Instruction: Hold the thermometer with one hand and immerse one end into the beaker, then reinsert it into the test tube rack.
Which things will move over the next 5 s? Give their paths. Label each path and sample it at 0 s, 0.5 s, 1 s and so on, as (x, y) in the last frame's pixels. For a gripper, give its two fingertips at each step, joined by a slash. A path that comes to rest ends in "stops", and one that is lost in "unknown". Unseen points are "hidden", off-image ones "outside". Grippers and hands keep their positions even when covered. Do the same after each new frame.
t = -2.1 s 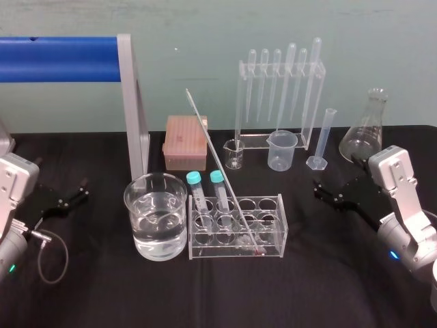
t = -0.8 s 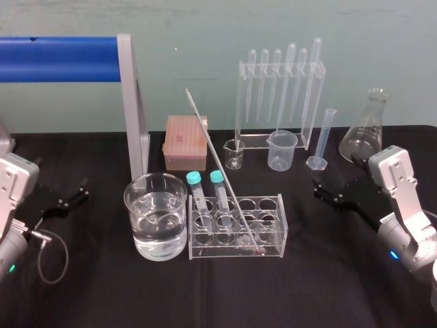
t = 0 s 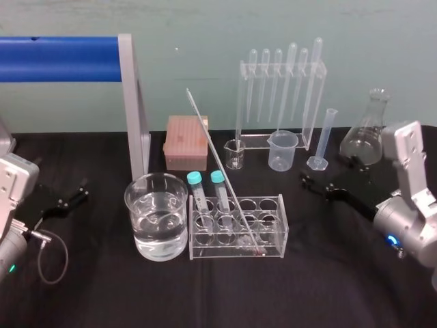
glass thermometer: (223, 172) (223, 172) (223, 172) (223, 172) (223, 172) (223, 172) (222, 172) (221, 172) (205, 141) (186, 102) (167, 63)
robot's right gripper: (299, 168)/(333, 153) (238, 162)/(264, 139) (194, 150)/(219, 126) (177, 142)/(204, 121) (180, 147)/(208, 126) (182, 146)/(207, 126) (189, 140)/(201, 131) (196, 137)/(199, 135) (197, 122)/(199, 121) (211, 41)/(214, 38) outside

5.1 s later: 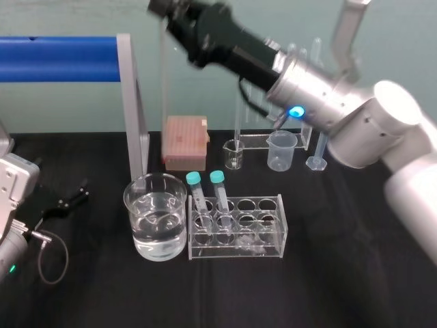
glass thermometer: (163, 55) (153, 99) (149, 137) (152, 155) (152, 157) (152, 158) stops
robot's right gripper: outside (130, 68)/(132, 66) (133, 106)/(134, 104) (134, 123)/(136, 121) (133, 122)/(135, 119) (133, 124)/(134, 122) stops

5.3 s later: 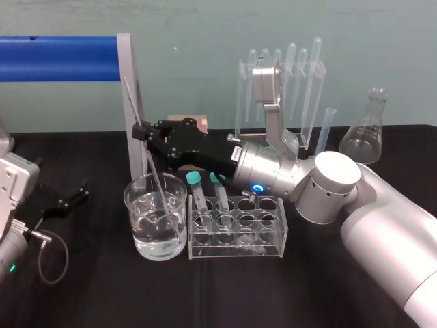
glass thermometer: (152, 161) (151, 162) (151, 163) (151, 163) (152, 162) (154, 159) (150, 108) (193, 119) (236, 130) (258, 140) (248, 151)
robot's right gripper: (133, 127)/(135, 125) (133, 129)/(134, 127) (132, 131)/(133, 128) (133, 131)/(134, 128) (133, 128)/(135, 126) (135, 126)/(137, 124) (136, 69)/(138, 67) (230, 1)/outside (259, 90)/(262, 88) (251, 102)/(253, 100) (234, 118)/(237, 115)

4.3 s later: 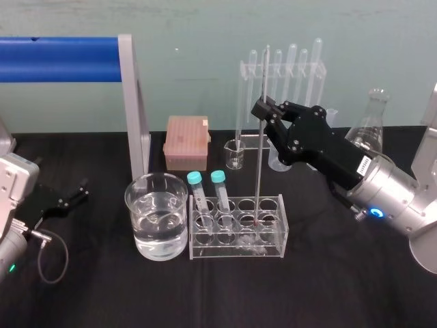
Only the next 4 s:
glass thermometer: (262, 136) (252, 147) (243, 158) (234, 169) (225, 173) (216, 176) stops
robot's right gripper: (256, 101)/(258, 99) (242, 110)/(244, 108) (226, 128)/(228, 126) (219, 139)/(221, 136) (218, 141)/(219, 138) (211, 145)/(221, 132) (219, 139)/(241, 115) (316, 154)/(352, 149) (309, 177)/(344, 172)

